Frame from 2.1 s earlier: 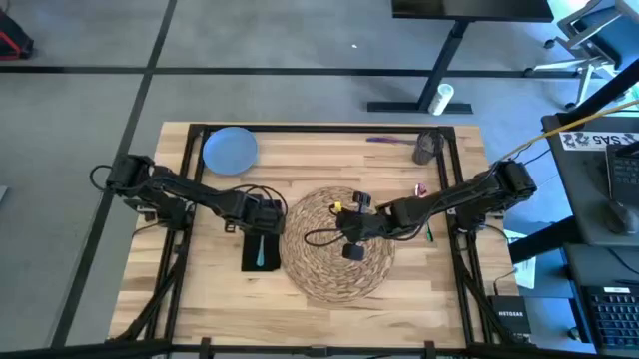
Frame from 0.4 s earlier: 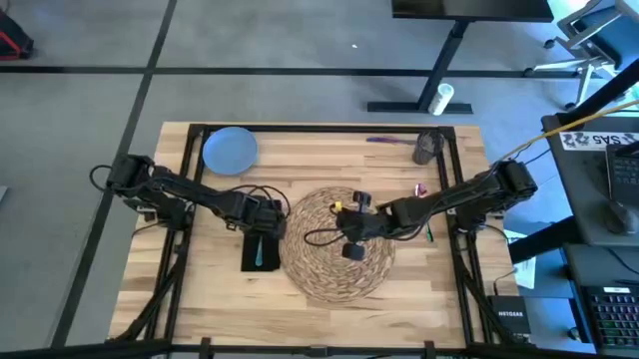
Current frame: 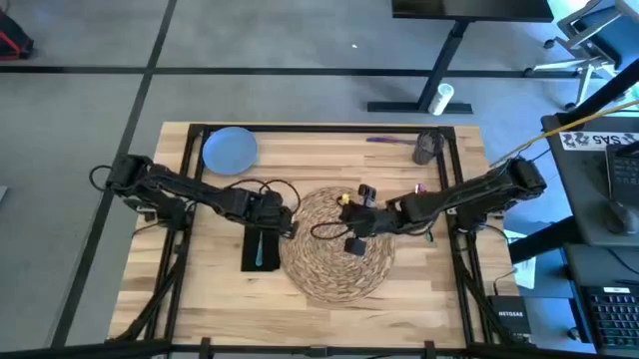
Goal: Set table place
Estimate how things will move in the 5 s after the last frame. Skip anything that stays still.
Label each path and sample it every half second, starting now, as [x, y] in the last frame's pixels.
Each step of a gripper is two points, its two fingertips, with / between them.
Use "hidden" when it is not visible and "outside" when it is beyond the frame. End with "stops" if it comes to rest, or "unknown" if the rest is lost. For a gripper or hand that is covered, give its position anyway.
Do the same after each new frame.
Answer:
left gripper: [286, 220]/[274, 224] [306, 221]/[294, 229] [313, 223]/[303, 232] [316, 186]/[309, 197] [315, 170]/[308, 182] stops
right gripper: [343, 197]/[342, 214] [371, 181]/[367, 196] [409, 161]/[403, 175] [435, 142]/[428, 156] [431, 138]/[424, 152] [413, 135]/[409, 149] [399, 129]/[396, 144] [401, 129]/[399, 144] stops

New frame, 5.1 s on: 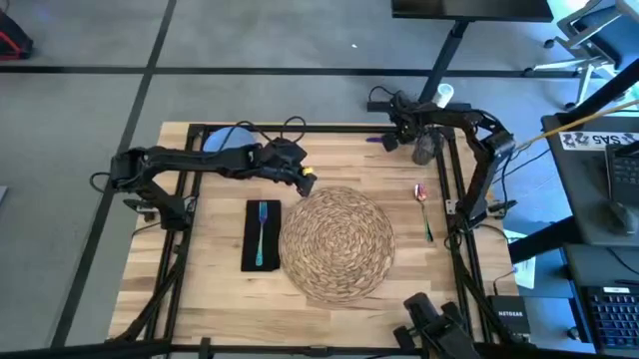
iridescent purple knife: [393, 141] [385, 147] [380, 149] [380, 149] [377, 150] [374, 151] [370, 152] [370, 151] hidden hidden hidden
right gripper: [404, 133]/[402, 145] [396, 139]/[395, 149] [401, 134]/[400, 145] [402, 140]/[401, 151] [400, 140]/[399, 151] [398, 140]/[397, 151] [396, 141]/[395, 151] [393, 148]/[391, 157] [385, 154]/[380, 161] [373, 159]/[366, 163] [368, 158]/[360, 163]

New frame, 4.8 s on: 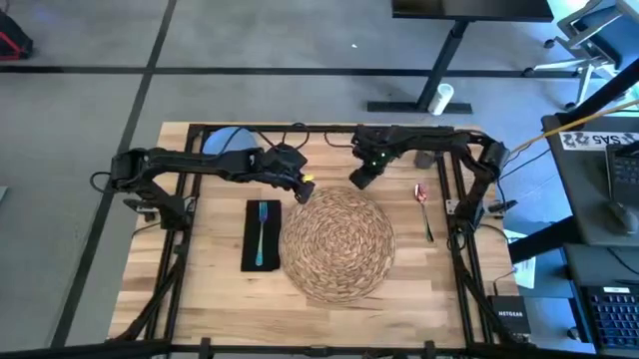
iridescent purple knife: hidden [363, 157] [363, 157] [363, 157] [361, 158] [348, 166] [343, 170] stops
right gripper: [368, 158]/[360, 163] [368, 159]/[360, 163] [368, 160]/[360, 163] [368, 160]/[360, 163] [367, 161]/[359, 164] [359, 170]/[350, 176] [356, 173]/[347, 179] stops

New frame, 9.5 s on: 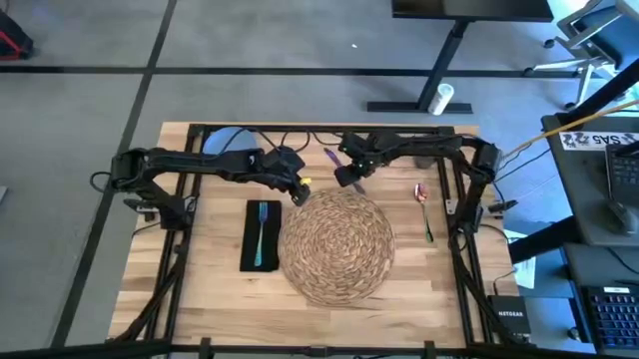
iridescent purple knife: [343, 171] [342, 171] [341, 171] [340, 172] [339, 172] [331, 175] [329, 176] stops
left gripper: [310, 181]/[299, 190] [310, 181]/[299, 190] [310, 181]/[299, 190] [310, 181]/[299, 190] [310, 178]/[298, 188] [307, 169]/[297, 180] [304, 168]/[294, 179] [306, 166]/[296, 179] stops
right gripper: [355, 166]/[345, 175] [354, 168]/[345, 176] [353, 171]/[344, 178] [351, 173]/[343, 179] [350, 173]/[342, 180] [347, 176]/[342, 182] [348, 176]/[343, 183] [351, 176]/[346, 183] [354, 176]/[350, 184] [353, 173]/[351, 181] [347, 164]/[351, 171]

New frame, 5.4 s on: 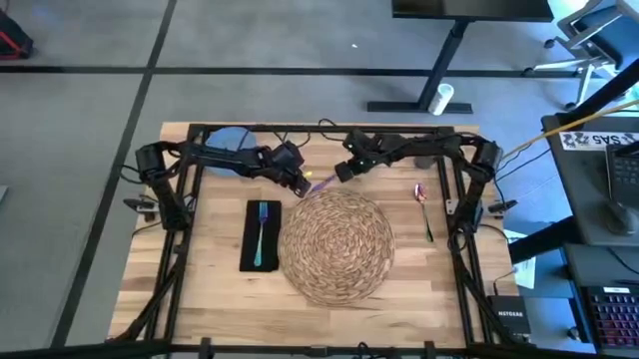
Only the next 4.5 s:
right gripper: [345, 164]/[349, 171] [346, 161]/[351, 167] [342, 147]/[349, 153] [340, 149]/[348, 155] [339, 143]/[348, 150] [337, 138]/[347, 146] [338, 148]/[347, 154] [334, 152]/[342, 157] [330, 147]/[337, 151] [329, 148]/[336, 152]

